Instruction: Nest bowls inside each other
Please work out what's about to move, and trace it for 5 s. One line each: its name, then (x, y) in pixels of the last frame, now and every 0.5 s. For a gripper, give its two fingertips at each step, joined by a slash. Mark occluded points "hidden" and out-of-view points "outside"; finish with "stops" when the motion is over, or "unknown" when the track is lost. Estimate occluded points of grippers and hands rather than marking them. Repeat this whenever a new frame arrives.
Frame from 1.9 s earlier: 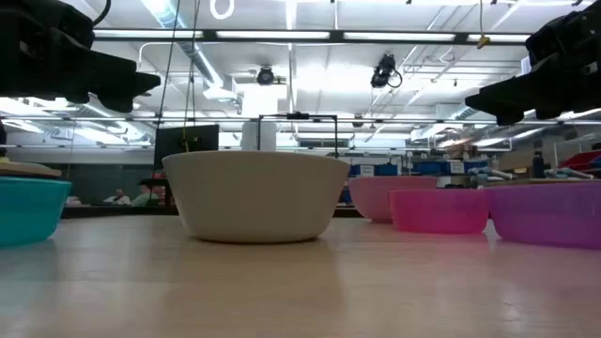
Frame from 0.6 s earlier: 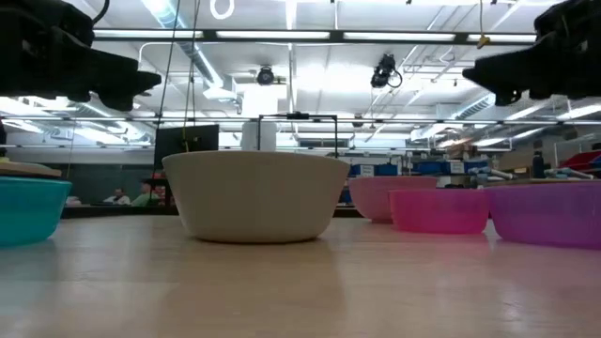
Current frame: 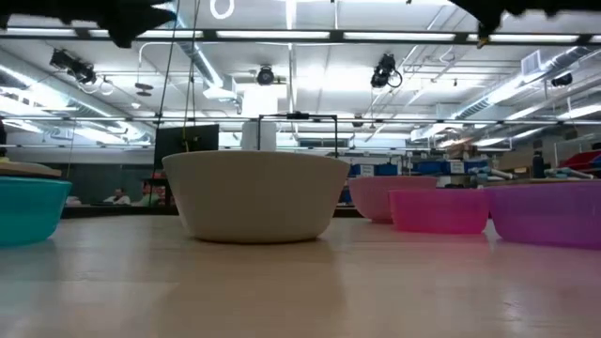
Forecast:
pale pink bowl: (393, 199) (393, 199) (393, 199) (393, 199) (393, 199) (393, 199) (393, 199) (393, 199) (391, 196) (386, 188) (337, 132)
robot's left gripper: (179, 20)/(178, 2) (239, 39)/(247, 19) (258, 41)/(268, 20) (257, 43)/(267, 23) (258, 42)/(267, 21) (272, 8)/outside (217, 75)/(227, 70) (215, 79)/(222, 75) (209, 82)/(216, 80) (209, 82)/(217, 80) (207, 77)/(215, 79)
robot's right gripper: outside (372, 38)/(377, 46) (344, 25)/(342, 40) (321, 10)/(321, 25) (320, 21)/(322, 33) (320, 24)/(322, 34) (346, 103)/(354, 109) (347, 163)/(361, 167) (352, 175)/(366, 177) (359, 210)/(361, 210) (307, 107)/(307, 108)

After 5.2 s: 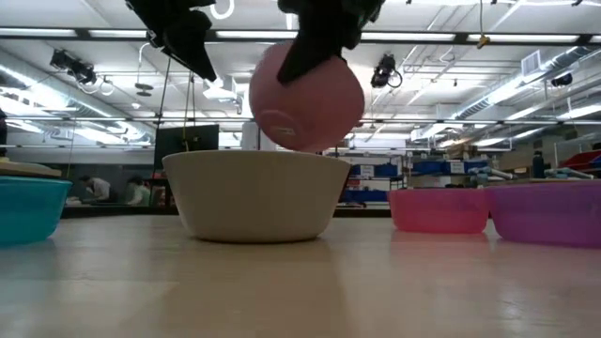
large beige bowl: (256, 196) (282, 195) (282, 196) (283, 197) (284, 197) (284, 197) (284, 197) (281, 197) (279, 197) stops
pale pink bowl: (306, 97) (285, 153) (285, 164) (285, 175) (285, 186) (285, 186) (285, 186) (284, 186) (283, 187) (281, 187) (275, 185)
dark green bowl: hidden (215, 197) (215, 197) (215, 197) (215, 197) (207, 176) (248, 105) (260, 119) (273, 132) (281, 145) (275, 154)
robot's left gripper: (207, 76)/(215, 79) (207, 76)/(215, 79) (202, 88)/(206, 90) (199, 146)/(189, 156) (196, 179)/(183, 189) (200, 189)/(199, 189) (235, 103)/(235, 103) (256, 98)/(254, 96) (261, 101)/(256, 88) (276, 75)/(270, 33) (268, 86)/(262, 43)
robot's right gripper: (281, 83)/(281, 83) (250, 102)/(254, 114) (286, 65)/(294, 81) (344, 29)/(352, 38) (352, 55)/(359, 61) (356, 63)/(363, 69) (411, 85)/(420, 84) (436, 60)/(447, 64) (456, 31)/(466, 44) (458, 25)/(467, 39) (458, 45)/(468, 56)

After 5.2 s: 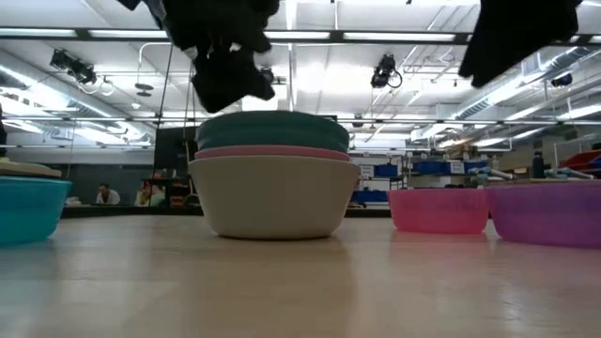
translucent hot pink bowl: (439, 210) (439, 210) (439, 210) (438, 210) (438, 210) (397, 159) (331, 99) hidden hidden hidden hidden
robot's left gripper: (272, 91)/(268, 47) outside (235, 25)/outside (211, 31)/(206, 12) (213, 31)/(209, 14) (187, 34)/(182, 20) (145, 35)/(139, 30) (145, 34)/(138, 29) (115, 35)/(96, 27) outside outside
robot's right gripper: (464, 79)/(474, 87) (442, 124)/(454, 128) (406, 141)/(421, 151) (413, 196)/(426, 204) (414, 205)/(417, 207) (370, 147)/(370, 147) (312, 48)/(312, 48) (262, 104)/(265, 109) (273, 31)/(283, 60) (381, 14)/(386, 38) (386, 14)/(392, 38)

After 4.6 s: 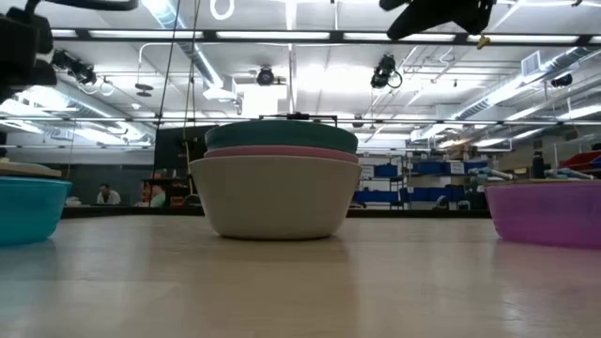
translucent turquoise bowl: (8, 210) (9, 210) (9, 211) (3, 208) (71, 172) (189, 115) (266, 100) (276, 134) hidden hidden hidden
translucent purple bowl: (562, 214) (562, 214) (562, 214) (562, 214) (562, 214) (562, 214) (562, 214) (562, 214) (562, 214) (562, 214) (554, 197)
robot's left gripper: outside outside outside outside (38, 138)/(38, 138) (230, 54)/(230, 54) (258, 109)/(258, 109) (266, 124)/(270, 120) (271, 91)/(277, 75) (244, 58)/(246, 42) (242, 50)/(244, 36)
robot's right gripper: (385, 11)/(391, 36) (386, 14)/(392, 38) (386, 14)/(392, 38) (386, 14)/(392, 38) (384, 21)/(391, 43) (387, 25)/(394, 45) (404, 26)/(410, 47) (404, 26)/(410, 47) (474, 93)/(483, 100) (565, 150)/(579, 149) (581, 215)/(599, 212)

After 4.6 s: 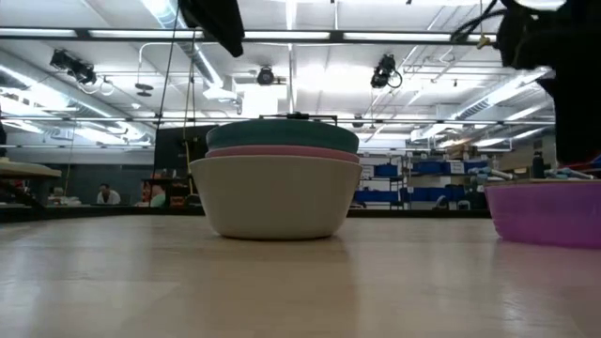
translucent purple bowl: (562, 214) (552, 193) (541, 171) (398, 84) hidden hidden hidden hidden hidden hidden hidden
robot's left gripper: (242, 55)/(243, 39) (243, 50)/(246, 37) (244, 51)/(247, 39) (267, 37)/(273, 25) (294, 2)/outside outside outside outside outside outside outside
robot's right gripper: (567, 162)/(582, 161) (581, 231)/(599, 228) (567, 206)/(568, 206) (399, 112)/(399, 112) (318, 112)/(318, 112) (299, 142)/(307, 149) (293, 115)/(304, 127) outside outside outside outside

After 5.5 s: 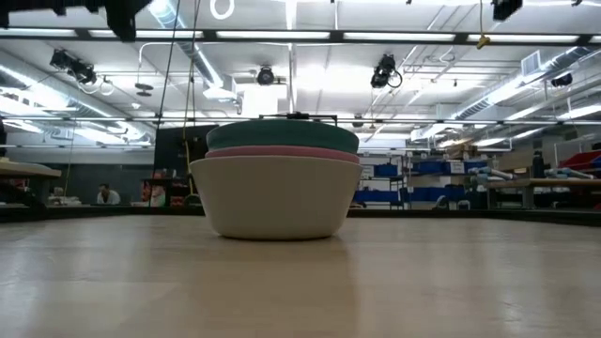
robot's left gripper: outside (163, 27)/(146, 6) (166, 69)/(151, 54) (164, 101)/(148, 92) (156, 118)/(137, 113) (158, 109)/(140, 103) (160, 100)/(142, 92) stops
robot's right gripper: outside (477, 19)/(465, 33) (466, 59)/(457, 67) (462, 87)/(455, 90) (463, 108)/(456, 110) (462, 107)/(456, 110) (460, 92)/(454, 96) stops

